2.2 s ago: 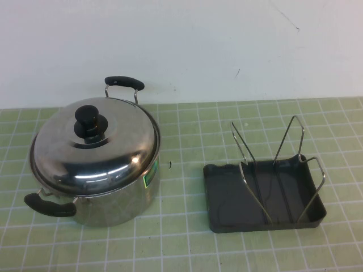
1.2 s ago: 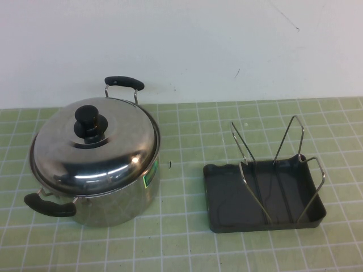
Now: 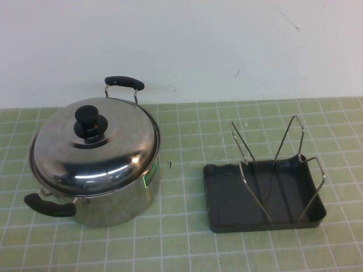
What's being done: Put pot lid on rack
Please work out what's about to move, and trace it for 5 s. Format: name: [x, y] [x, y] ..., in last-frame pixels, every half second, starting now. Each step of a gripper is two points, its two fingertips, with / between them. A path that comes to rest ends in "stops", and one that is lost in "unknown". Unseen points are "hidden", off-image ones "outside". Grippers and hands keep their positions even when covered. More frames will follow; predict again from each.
steel pot lid with black knob: [95, 146] [95, 146] [95, 146] [95, 146] [95, 146] [95, 146] [101, 141] [127, 141] [164, 147] [200, 153] [216, 163]
robot's left gripper: outside outside outside [15, 84]/[52, 89] [56, 66]/[89, 69] [94, 93]/[120, 99] [103, 92]/[117, 96] [133, 80]/[145, 91] [174, 95]/[185, 106] [195, 80]/[203, 75] [207, 93]/[216, 91]
robot's right gripper: outside outside outside outside outside outside outside outside outside outside [319, 152]/[312, 158]

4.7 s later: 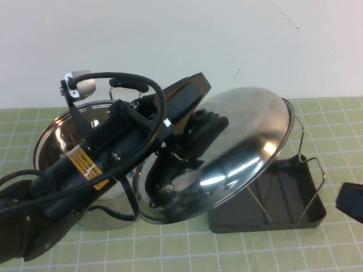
steel pot lid with black knob: [214, 155] [216, 168] [234, 144] [245, 112] [256, 81] [271, 133] [279, 153] [287, 157] [290, 156] stops
dark tray with wire lid rack: [264, 187] [264, 187] [266, 188] [270, 190] [275, 192] stops
robot's left gripper: [197, 82]/[205, 77] [208, 93]/[217, 92] [206, 92]/[216, 92] [177, 78]/[191, 75] [125, 121]/[125, 121] [123, 157]/[123, 157] [123, 163]/[123, 163] [5, 117]/[6, 117] outside outside [15, 224]/[15, 224]
robot's right gripper: [342, 198]/[341, 195] [289, 157]/[284, 164] [255, 112]/[258, 114] [260, 102]/[261, 101] [260, 92]/[261, 91] [256, 141]/[258, 140] [258, 159]/[263, 153] [339, 98]/[345, 92] outside outside outside

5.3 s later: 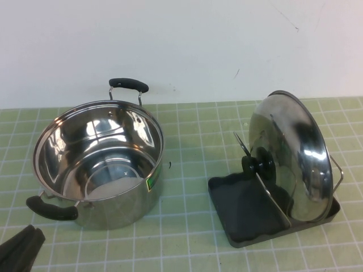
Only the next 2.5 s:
robot's left gripper: [33, 234]/[33, 234] [52, 248]/[52, 248] [68, 264]/[68, 264] [70, 267]/[70, 267] outside outside

